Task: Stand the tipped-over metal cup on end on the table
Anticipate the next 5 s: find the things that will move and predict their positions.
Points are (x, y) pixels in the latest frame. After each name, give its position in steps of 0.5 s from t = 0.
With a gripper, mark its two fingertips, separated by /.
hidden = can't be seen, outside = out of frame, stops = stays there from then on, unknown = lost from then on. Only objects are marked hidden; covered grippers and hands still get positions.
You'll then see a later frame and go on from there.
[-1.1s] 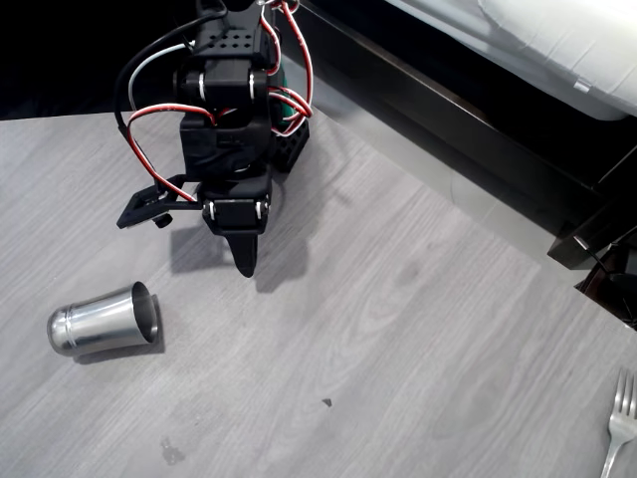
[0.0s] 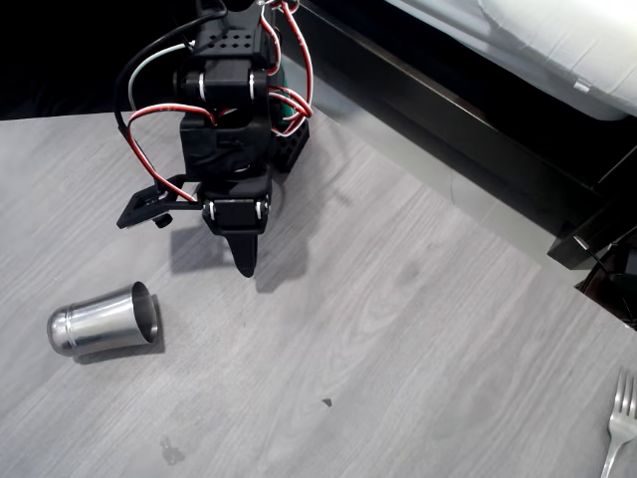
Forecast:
metal cup: (105, 322) (105, 322) (105, 322) (105, 322) (105, 322) (105, 322) (105, 322) (92, 331) (74, 352) (149, 375) (168, 395)
gripper: (248, 276)/(248, 276) (248, 276)/(248, 276) (242, 276)/(242, 276) (158, 248)/(158, 249) (71, 276)/(63, 321) (73, 296)/(67, 362) (88, 315)/(87, 369) (77, 328)/(76, 363) (35, 369)/(44, 404) (95, 414)/(138, 426) (126, 430)/(167, 440)

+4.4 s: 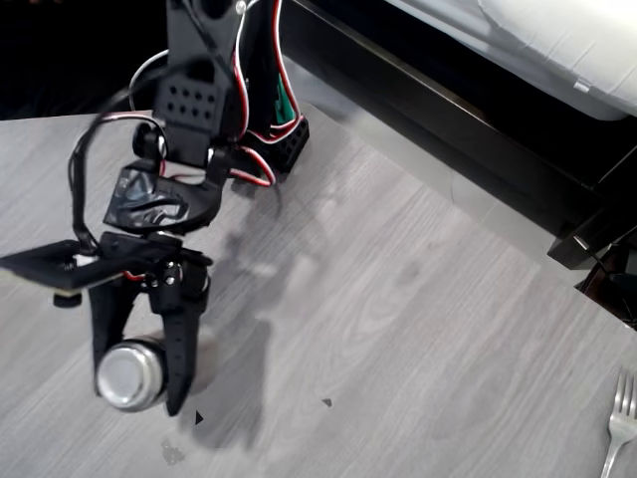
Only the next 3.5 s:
metal cup: (145, 371) (164, 391) (183, 411) (196, 412) stops
gripper: (102, 403)/(143, 417) (115, 427)/(158, 438) (149, 436)/(188, 446) (157, 444)/(201, 454) (109, 430)/(163, 443) (228, 328)/(227, 330) (254, 300)/(254, 300) (261, 288)/(261, 289)

